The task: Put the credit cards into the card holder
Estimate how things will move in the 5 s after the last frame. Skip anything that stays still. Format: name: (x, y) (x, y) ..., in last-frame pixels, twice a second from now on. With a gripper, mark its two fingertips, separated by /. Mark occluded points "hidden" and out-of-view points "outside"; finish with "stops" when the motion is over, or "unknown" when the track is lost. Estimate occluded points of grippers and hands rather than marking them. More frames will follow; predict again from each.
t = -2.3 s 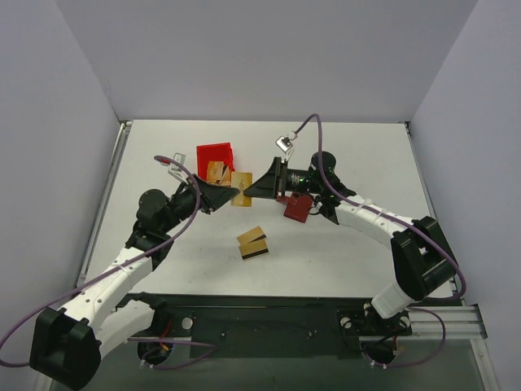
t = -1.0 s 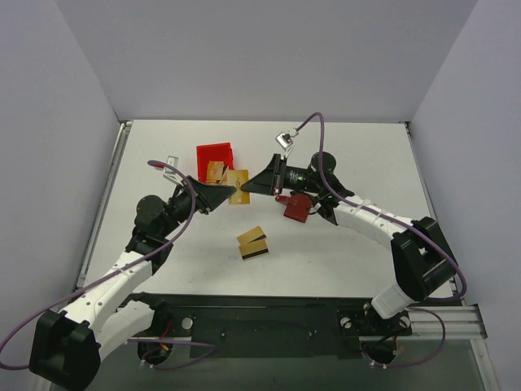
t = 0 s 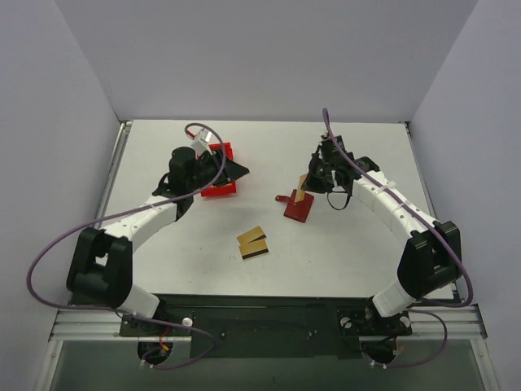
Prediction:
gold credit card: (301, 188) (314, 202) (315, 206) (313, 208) (313, 207) (311, 206) (303, 205) (301, 205) (317, 211) (314, 204) (305, 206)
dark red card holder: (298, 206) (298, 206) (298, 206) (298, 206) (299, 206) (297, 206) (287, 205) (283, 205) (289, 208) stops
robot's left gripper: (245, 172)/(249, 171) (277, 198)/(283, 198) (275, 204)/(280, 203) (279, 205)/(283, 204) (283, 206)/(286, 206) (286, 210)/(288, 210) (288, 202)/(291, 202) (294, 207)/(296, 207) (298, 215)/(300, 215) stops
robot's right gripper: (302, 187)/(304, 188) (317, 197)/(319, 198) (318, 203)/(320, 204) (317, 203)/(319, 204) (314, 202)/(316, 203) (312, 203)/(314, 203) (300, 203)/(302, 204) (297, 206)/(298, 206) (320, 206)/(321, 207) (313, 198)/(315, 199) (306, 207)/(308, 208)

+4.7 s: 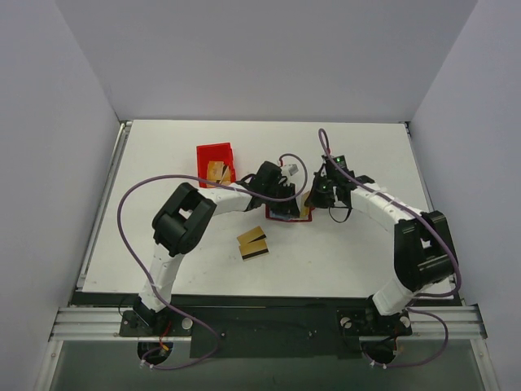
robot's left gripper: (297, 215)/(300, 215) (296, 206)/(299, 207) (278, 190)/(281, 190) (266, 194)/(266, 194) (266, 196)/(266, 196) (264, 201)/(264, 201) (267, 204)/(267, 204) (271, 204)/(271, 204) (278, 206)/(278, 206) (285, 209)/(285, 209) (290, 210)/(290, 210)

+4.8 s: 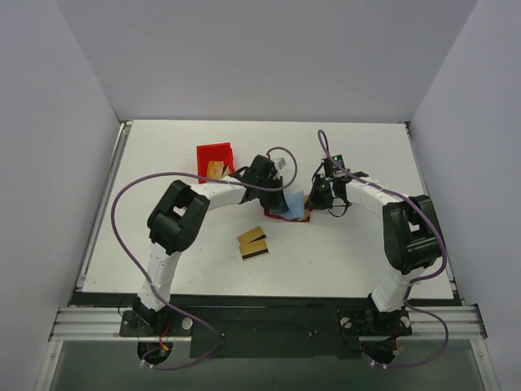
gold credit card: (304, 208) (304, 208) (315, 206) (313, 197) (303, 207) (302, 210) (302, 210) (304, 209) (313, 204) (309, 199) (295, 199)
robot's left gripper: (288, 210)/(288, 210) (293, 210)/(293, 210) (295, 210)/(295, 210) (295, 210)/(295, 210) (296, 210)/(296, 210) (295, 208)/(295, 208) (284, 202)/(284, 202) (281, 206)/(281, 206) (281, 206)/(281, 206) (282, 206)/(282, 206) (274, 207)/(274, 207)
robot's right gripper: (305, 207)/(306, 207) (305, 206)/(306, 207) (316, 204)/(318, 205) (314, 196)/(316, 196) (303, 205)/(305, 206) (303, 209)/(305, 210) (304, 209)/(305, 210) (305, 207)/(307, 208) (314, 202)/(315, 203) (314, 187)/(316, 188) (295, 203)/(297, 203)

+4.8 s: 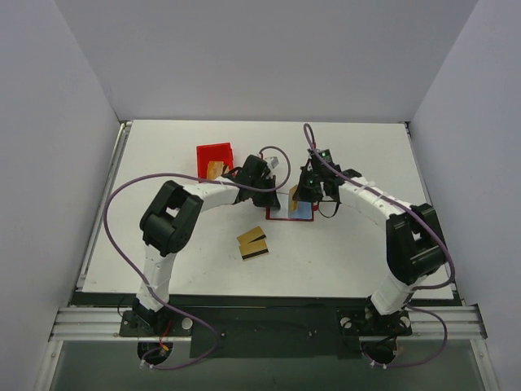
gold credit card: (294, 198) (296, 202) (298, 205) (298, 204) (299, 205) (298, 205) (296, 205) (293, 205) (290, 204) (287, 204) (283, 203)
dark red card holder: (290, 207) (285, 206) (281, 205) (281, 204) (281, 204) (281, 205) (280, 205) (278, 205) (276, 205) stops
robot's left gripper: (279, 207)/(279, 207) (269, 205)/(269, 205) (259, 196)/(259, 196) (261, 189)/(261, 189) (300, 190)/(300, 190) (281, 198)/(281, 198) (268, 204)/(268, 204) (265, 204)/(265, 204) (265, 204)/(265, 204) (265, 204)/(265, 204) (270, 206)/(270, 206)
robot's right gripper: (294, 197)/(296, 197) (297, 204)/(298, 204) (298, 203)/(299, 204) (298, 203)/(300, 204) (298, 204)/(300, 205) (299, 204)/(301, 204) (298, 204)/(300, 205) (295, 205)/(296, 205) (290, 203)/(292, 203) (286, 201)/(287, 202) (283, 202)/(285, 203)

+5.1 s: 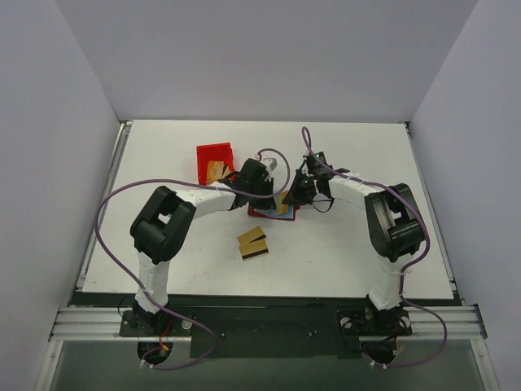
robot's left gripper: (275, 207)/(275, 207) (279, 205)/(279, 205) (277, 205)/(277, 205) (273, 204)/(273, 204) (267, 204)/(267, 204) (267, 204)/(267, 204) (267, 204)/(267, 204) (267, 204)/(267, 204) (267, 205)/(267, 205) (258, 194)/(258, 194) (245, 203)/(245, 203)

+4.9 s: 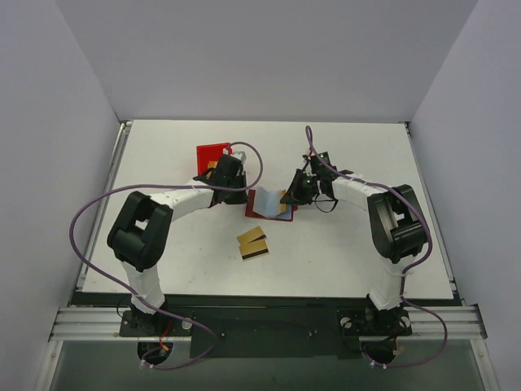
gold credit card: (283, 202) (281, 199) (275, 200) (273, 199) (273, 202) (274, 204) (278, 202) (280, 202) stops
dark red card holder: (269, 205) (271, 204) (278, 205) stops
robot's left gripper: (247, 200)/(247, 200) (246, 206)/(246, 206) (254, 207)/(254, 207) (254, 207)/(254, 207) (254, 200)/(254, 200) (264, 210)/(264, 210) stops

